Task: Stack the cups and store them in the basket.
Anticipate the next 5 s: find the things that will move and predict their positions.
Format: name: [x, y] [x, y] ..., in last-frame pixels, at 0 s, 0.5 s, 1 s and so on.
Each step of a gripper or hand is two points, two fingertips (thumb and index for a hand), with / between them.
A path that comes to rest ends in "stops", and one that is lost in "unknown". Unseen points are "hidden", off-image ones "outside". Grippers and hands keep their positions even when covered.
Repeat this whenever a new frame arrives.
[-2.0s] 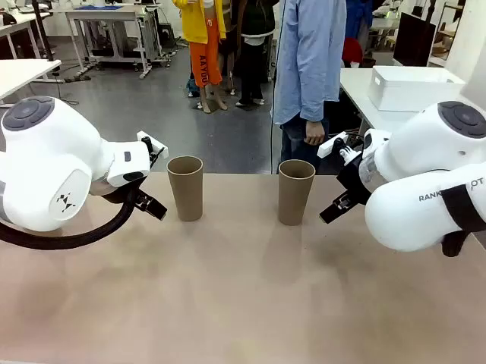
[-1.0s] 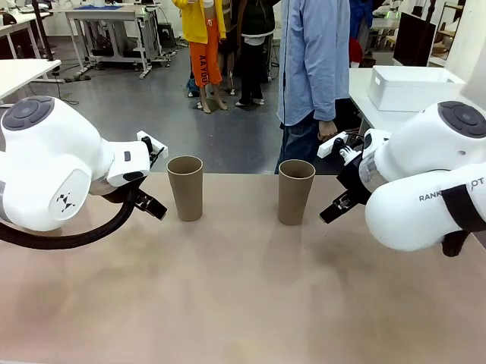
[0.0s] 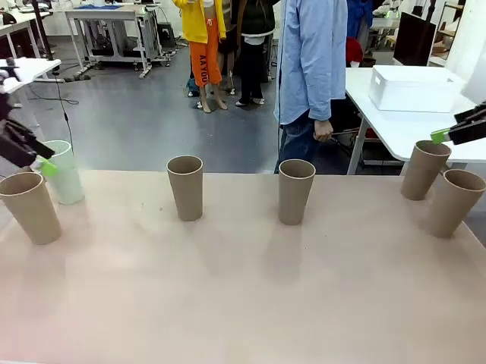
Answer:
hand on the left: [331, 136]/[326, 140] [331, 136]/[326, 140] [331, 136]/[326, 140] [330, 136]/[325, 140] [329, 135]/[324, 139] [318, 133]/[315, 136] [281, 140]/[276, 142] [239, 162]/[234, 164] [207, 170]/[201, 173] stops
hand on the right: outside outside outside outside outside outside [323, 126]/[327, 127] [318, 149]/[323, 149] [308, 156]/[314, 158] [299, 163]/[305, 166] [299, 164]/[305, 167]
robot's left gripper: [56, 174]/[55, 157] [59, 176]/[57, 158] outside/[8, 131] outside outside outside stops
robot's right gripper: [450, 123]/[428, 139] [435, 136]/[413, 151] outside/[480, 111] outside outside outside outside stops

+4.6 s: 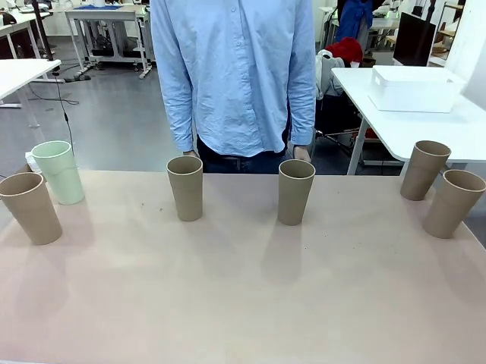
hand on the left: [200, 168]/[195, 173] [205, 171]/[200, 175] [210, 173]/[204, 178] [211, 171]/[205, 175] [213, 171]/[207, 174] [212, 171]/[206, 174] [214, 171]/[207, 174] [216, 171]/[209, 174] stops
hand on the right: [297, 164]/[303, 168] [300, 163]/[306, 167] [303, 163]/[309, 166] [302, 166]/[308, 169] [302, 172]/[308, 176] [299, 171]/[304, 175] [300, 170]/[305, 174] [301, 170]/[306, 174] stops
robot's left gripper: outside outside outside outside outside outside outside outside outside outside/[1, 201] outside/[7, 202]
robot's right gripper: outside outside outside outside outside outside outside outside outside [473, 197]/outside [467, 196]/[484, 212]

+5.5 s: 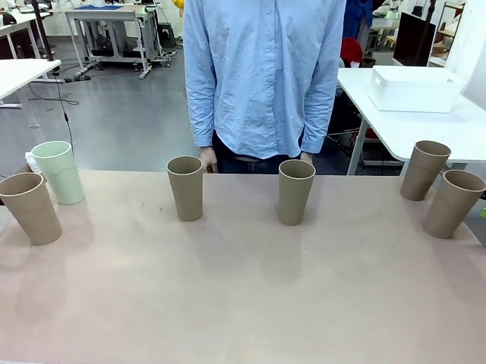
brown cup: [31, 209] [31, 209] [31, 209] [32, 208] [33, 208] [34, 208] [34, 208] [34, 208] [35, 208] [36, 208] [42, 186]
brown cup: [453, 203] [453, 203] [453, 203] [453, 203] [453, 203] [450, 203] [446, 202] [444, 202] [444, 202] [444, 202] [438, 190]
robot's left gripper: outside/[9, 203] outside/[17, 200] [7, 224]/[30, 201] [10, 224]/[33, 201] [20, 222]/[39, 200] [28, 225]/[47, 203] [33, 225]/[51, 204] [35, 226]/[53, 204] [43, 221]/[55, 206] [40, 224]/[56, 205] [37, 213]/[53, 193]
robot's right gripper: [463, 195]/[481, 212] [461, 196]/[478, 212] [452, 197]/[469, 213] [444, 199]/[460, 214] [440, 199]/[455, 214] [430, 200]/[444, 215] [423, 200]/[437, 215] [423, 201]/[437, 215] [422, 202]/[431, 212] [423, 201]/[435, 214] [425, 193]/[437, 207]

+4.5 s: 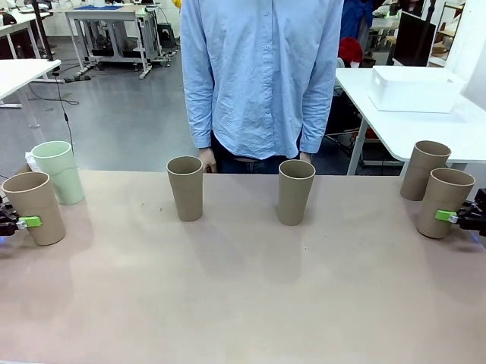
brown cup: [36, 208] [42, 186] [48, 164] [60, 169] [74, 182] [74, 187] stops
brown cup: [444, 202] [438, 190] [433, 178] [423, 178] [413, 181] [412, 184] stops
brown cup: [186, 188] [186, 188] [186, 188] [186, 188] [186, 188] [186, 188] [186, 188] [186, 188] [184, 181] [158, 146] [65, 75]
brown cup: [295, 192] [295, 192] [295, 192] [295, 192] [295, 192] [295, 192] [295, 192] [295, 192] [296, 184] [323, 154] [423, 109]
hand on the left: [216, 171]/[209, 174] [215, 171]/[208, 174] [215, 171]/[208, 174] [216, 171]/[209, 174] [217, 171]/[210, 174] [217, 171]/[210, 174] [217, 171]/[210, 174] [209, 138]/[199, 140] [208, 146]/[178, 147] [178, 131]/[142, 127] [95, 70]/[35, 36]
hand on the right: [299, 171]/[305, 174] [300, 171]/[305, 175] [300, 171]/[305, 175] [300, 171]/[306, 175] [301, 171]/[306, 175] [301, 171]/[307, 175] [301, 171]/[307, 175] [301, 147]/[308, 150] [289, 141]/[308, 152] [311, 123]/[343, 133] [391, 89]/[458, 82]
robot's left gripper: [40, 224]/[56, 205] [37, 213]/[53, 193] [53, 187]/[69, 164] [84, 177]/[97, 155] [94, 205]/[107, 181] [82, 209]/[95, 183] [86, 211]/[99, 186] stops
robot's right gripper: [423, 201]/[435, 214] [425, 193]/[437, 207] [411, 177]/[422, 193] [382, 171]/[388, 188] [380, 180]/[386, 196] [386, 182]/[392, 198] stops

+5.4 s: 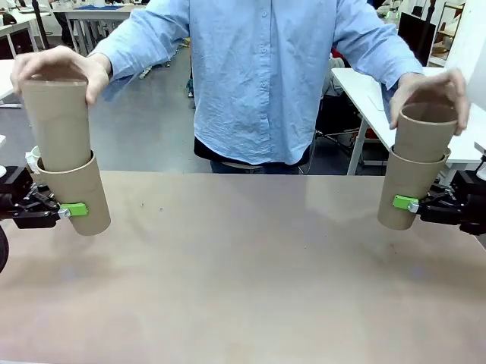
brown cup: [59, 126] [62, 147] [65, 165] stops
brown cup: [421, 150] [419, 158] [417, 164] stops
light green cup: [59, 172] hidden hidden hidden [34, 72] [31, 42] [40, 71] [55, 140] stops
brown cup: [424, 170] [424, 170] [424, 170] hidden [458, 78] [445, 61] [442, 84] [425, 142] stops
hand on the left: [90, 103]/[17, 89] [58, 74]/[10, 72] [40, 71]/[10, 79] [71, 130]/[27, 139] [58, 51]/[1, 36] [64, 17]/[0, 9] [71, 45]/[2, 38] [87, 125]/[9, 114] [96, 81]/[74, 80] [206, 144]/[195, 146] [217, 168]/[209, 170]
hand on the right: [393, 127]/[460, 129] [417, 92]/[463, 93] [431, 80]/[462, 84] [420, 130]/[456, 141] [438, 59]/[480, 47] [417, 42]/[463, 6] [414, 61]/[460, 34] [398, 108]/[446, 110] [392, 72]/[407, 77] [317, 152]/[324, 157] [300, 173]/[306, 175]

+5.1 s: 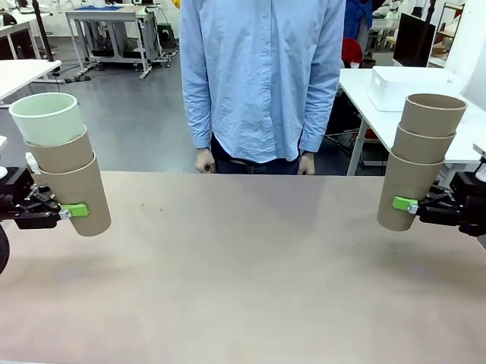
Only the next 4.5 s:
hand on the left: [214, 171]/[207, 173] [214, 172]/[206, 173] [205, 172]/[196, 174] [204, 172]/[196, 173] [212, 170]/[205, 173] [231, 171]/[224, 174] [275, 167]/[269, 170] [301, 152]/[296, 155] [316, 144]/[311, 148] [393, 105]/[387, 110]
hand on the right: [299, 174]/[306, 176] [306, 172]/[311, 174] [306, 172]/[312, 174] [298, 173]/[304, 174] [299, 169]/[306, 170] [303, 158]/[308, 161] outside outside outside [377, 78]/[373, 84]

